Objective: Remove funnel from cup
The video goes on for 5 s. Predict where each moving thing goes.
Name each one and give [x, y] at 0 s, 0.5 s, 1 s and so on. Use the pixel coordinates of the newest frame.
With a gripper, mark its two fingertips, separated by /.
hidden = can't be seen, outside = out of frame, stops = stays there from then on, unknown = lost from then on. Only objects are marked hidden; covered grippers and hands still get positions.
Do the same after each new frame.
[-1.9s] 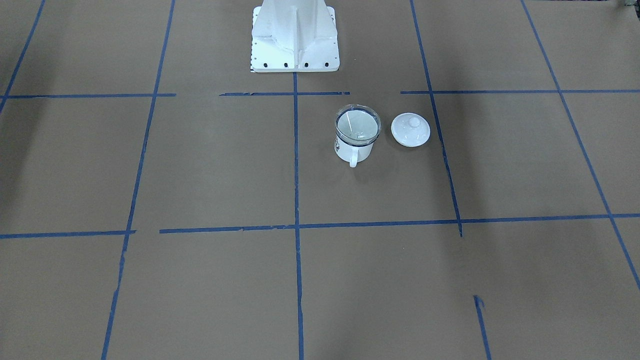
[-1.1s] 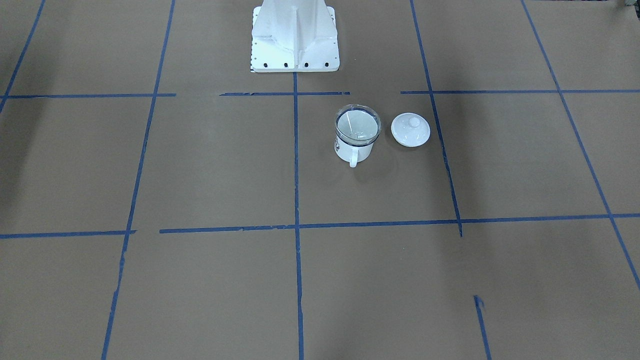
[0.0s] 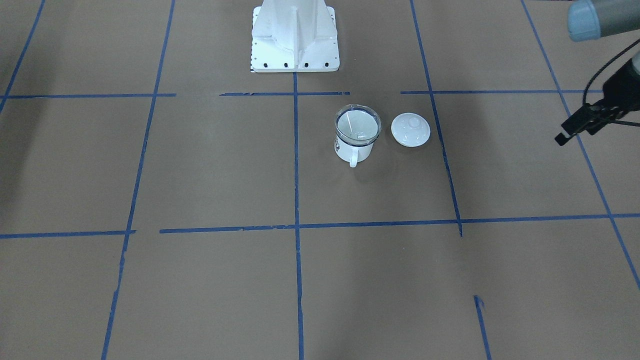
clear plastic funnel: [357, 128] [357, 128] [357, 128] [357, 128] [357, 128] [357, 128] [366, 139] [376, 152] [386, 165] [403, 220] [415, 244]
robot's left gripper: [588, 133]/[559, 143] [456, 122]/[434, 142] [387, 122]/[369, 147] [367, 129]/[349, 156] [355, 126]/[340, 149] [348, 130]/[342, 140] [346, 133]/[345, 135] [355, 138]/[354, 139] [374, 171]/[374, 172] [394, 226]/[394, 227] [412, 250]/[412, 251]

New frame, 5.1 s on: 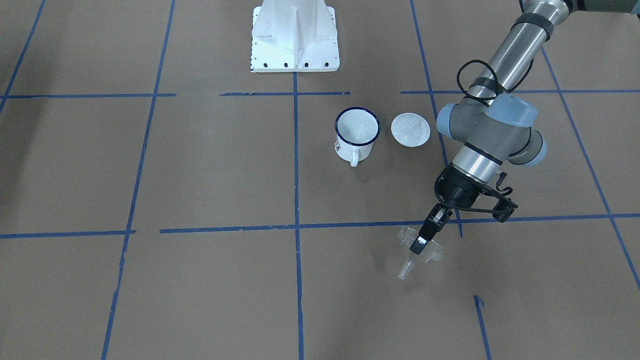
robot's left gripper: [414, 253]/[413, 253] [409, 261]/[408, 262] [400, 256]/[399, 257] [409, 227]/[399, 235] [436, 179]/[420, 192] [438, 133]/[417, 150] [424, 116]/[403, 135] [425, 116]/[405, 134] [417, 112]/[399, 128] stops

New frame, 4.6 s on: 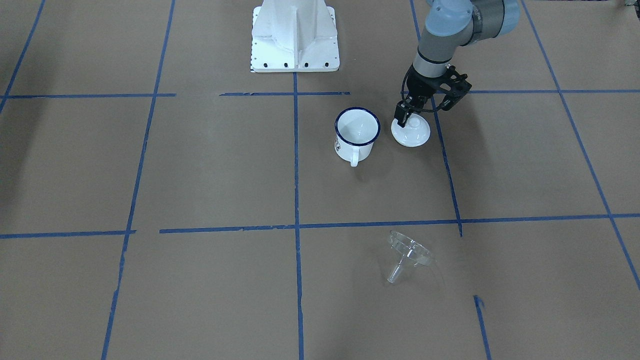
white round lid: [410, 129] [413, 130] [416, 131] [415, 131] [398, 128] [380, 124] [365, 121] [360, 123] stops
robot's left gripper: [415, 114]/[401, 126] [418, 115]/[403, 127] [417, 119]/[407, 128] [425, 121]/[418, 128] [413, 111]/[405, 118] [384, 109]/[375, 117] [367, 111]/[358, 119] [363, 111]/[354, 119] stops

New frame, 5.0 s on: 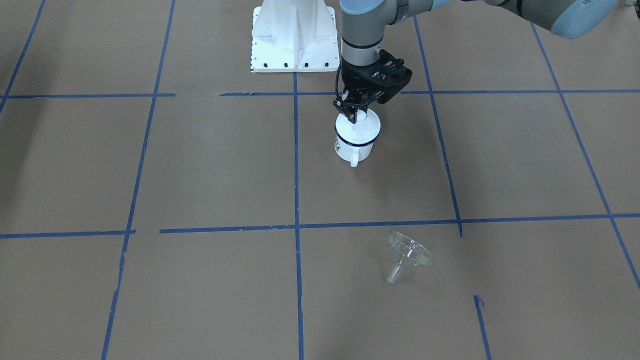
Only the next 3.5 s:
robot's left gripper: [361, 114]/[352, 122] [368, 107]/[347, 125] [396, 106]/[365, 121] [515, 125]/[473, 133] outside/[625, 132] outside outside outside

